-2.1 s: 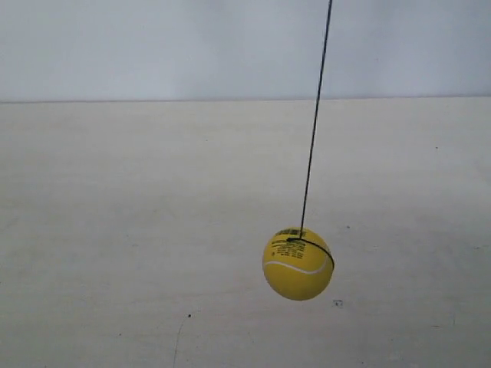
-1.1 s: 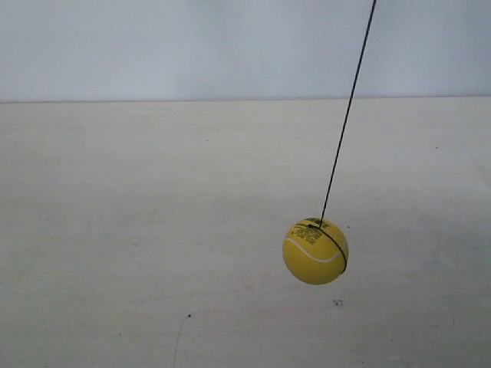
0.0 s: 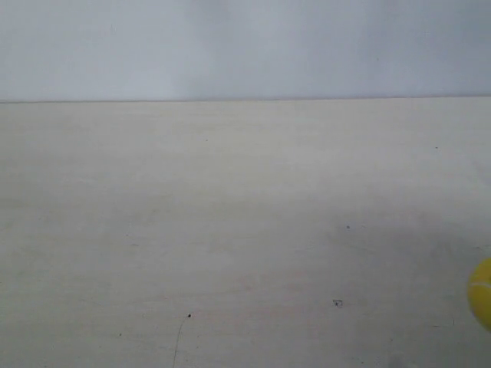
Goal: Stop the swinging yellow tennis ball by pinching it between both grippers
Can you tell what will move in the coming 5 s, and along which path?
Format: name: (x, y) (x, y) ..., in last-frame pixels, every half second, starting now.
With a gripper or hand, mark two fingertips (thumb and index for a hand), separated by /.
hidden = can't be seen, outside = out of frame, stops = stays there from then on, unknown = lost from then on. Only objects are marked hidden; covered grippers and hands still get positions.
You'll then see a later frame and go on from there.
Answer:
yellow tennis ball: (481, 294) hidden hidden hidden hidden (458, 344) (454, 341) (459, 300) (479, 269) (464, 265) (377, 273)
human hand: outside outside outside (411, 181)/(391, 185) (459, 182)/(428, 178) (476, 117)/(450, 103) (475, 119)/(449, 104) stops

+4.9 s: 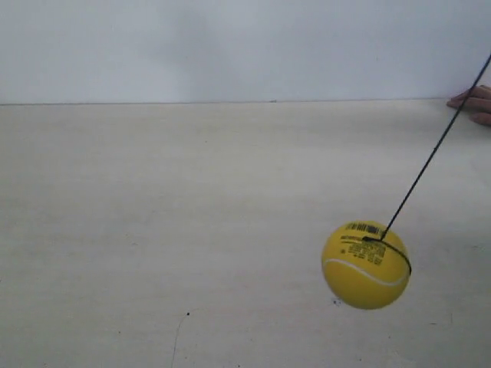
yellow tennis ball: (366, 265) (420, 308) (432, 326) (365, 327) (398, 335) (342, 341) (355, 317) (263, 232) (239, 163) (258, 143) (307, 230)
human hand: (471, 117)/(448, 103) (472, 117)/(448, 103) (473, 117)/(448, 103) (473, 117)/(449, 103) (472, 117)/(449, 103) (471, 117)/(449, 103) (475, 117)/(449, 103) (475, 117)/(450, 103) (475, 117)/(450, 103) (475, 117)/(450, 103) (480, 116)/(462, 104)
robot's left gripper: outside outside outside outside outside outside outside outside outside (11, 88)/(15, 90) (47, 115)/(50, 118)
robot's right gripper: outside outside outside outside outside outside outside outside (460, 110)/(460, 110) (457, 118)/(457, 118) (455, 114)/(455, 114)

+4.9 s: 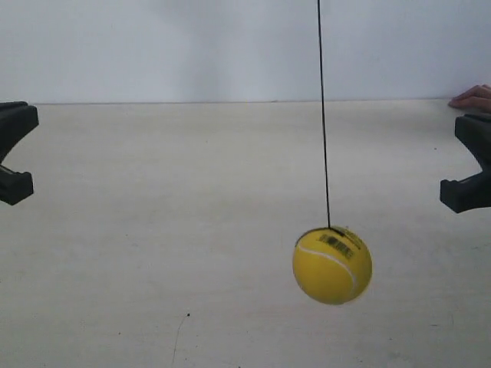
yellow tennis ball: (332, 265) (240, 98) (244, 109) (247, 129) (225, 92) (237, 119) (235, 144) (233, 170) (233, 193) (238, 201) (243, 209)
robot's left gripper: (37, 108)/(40, 110) (69, 127)/(72, 129) (88, 131)/(91, 134) (117, 146)/(120, 148) (151, 162)/(152, 165) (157, 151)/(158, 154) (176, 159)/(176, 162) (179, 155)/(180, 158) (179, 154)/(180, 157) (200, 164)/(200, 167) (205, 165)/(205, 168)
robot's right gripper: (455, 118)/(455, 118) (455, 112)/(455, 112) (421, 129)/(421, 129) (378, 147)/(378, 147) (352, 153)/(352, 153) (328, 145)/(328, 145) (315, 144)/(315, 144) (295, 148)/(295, 148) (292, 146)/(292, 146) (285, 146)/(285, 146) (280, 146)/(280, 146)

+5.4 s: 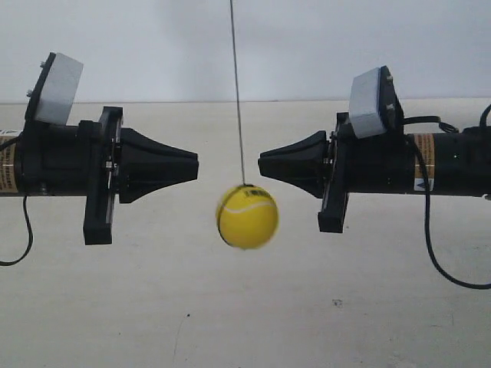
yellow tennis ball: (247, 216) (242, 206) (236, 196) (243, 192) (239, 182) (236, 186) (234, 190) (226, 177) (218, 174) (220, 184) (228, 195)
robot's left gripper: (204, 165)/(205, 168) (211, 169)/(212, 173) (222, 175)/(222, 179) (222, 175)/(222, 179) (222, 184)/(222, 188) (220, 185)/(220, 189) (209, 179)/(209, 183) stops
robot's right gripper: (255, 164)/(255, 164) (243, 172)/(243, 172) (243, 172)/(243, 172) (243, 172)/(243, 172) (257, 164)/(257, 164) (262, 165)/(262, 165) (260, 165)/(260, 165) (256, 171)/(256, 171) (255, 173)/(255, 173) stops

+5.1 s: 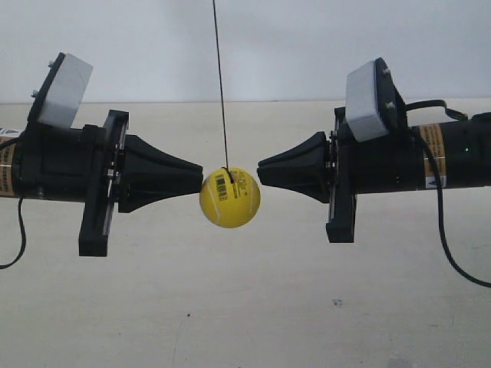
yellow tennis ball: (229, 197) (225, 194) (225, 192) (227, 190) (227, 191) (225, 194) (219, 206) (227, 197) (223, 197) (220, 207) (229, 199)
robot's left gripper: (209, 179)/(209, 183) (209, 184)/(209, 188) (209, 186)/(209, 190) (209, 187)/(209, 191) (208, 188)/(208, 192) (194, 187)/(194, 191) (143, 149)/(144, 152) (121, 109)/(122, 113) (125, 134)/(127, 137) (137, 155)/(137, 159) (150, 180)/(150, 184)
robot's right gripper: (254, 174)/(254, 174) (253, 175)/(253, 175) (252, 178)/(252, 178) (250, 183)/(250, 183) (249, 183)/(249, 183) (255, 180)/(255, 180) (269, 153)/(269, 153) (278, 120)/(278, 120) (284, 150)/(284, 150) (283, 170)/(283, 170) (271, 174)/(271, 174)

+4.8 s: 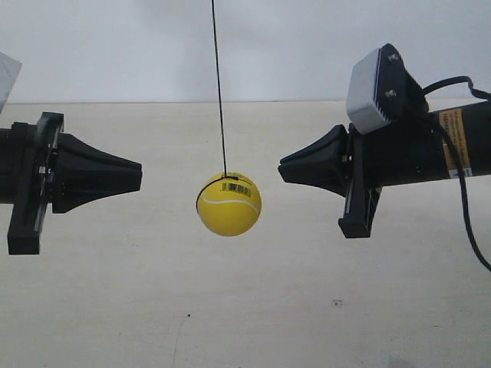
yellow tennis ball: (229, 204) (229, 191) (220, 208) (218, 213) (222, 208) (225, 204) (222, 212) (226, 216) stops
robot's left gripper: (148, 176)/(148, 180) (159, 184)/(160, 188) (169, 189)/(169, 193) (169, 191)/(169, 195) (183, 200)/(183, 205) (184, 198)/(183, 203) (185, 189)/(185, 193) (199, 206)/(199, 210) stops
robot's right gripper: (276, 172)/(276, 172) (269, 175)/(269, 175) (264, 183)/(264, 183) (258, 185)/(258, 185) (256, 188)/(256, 188) (255, 198)/(255, 198) (254, 200)/(254, 200) (254, 200)/(254, 200) (255, 202)/(255, 202) stops

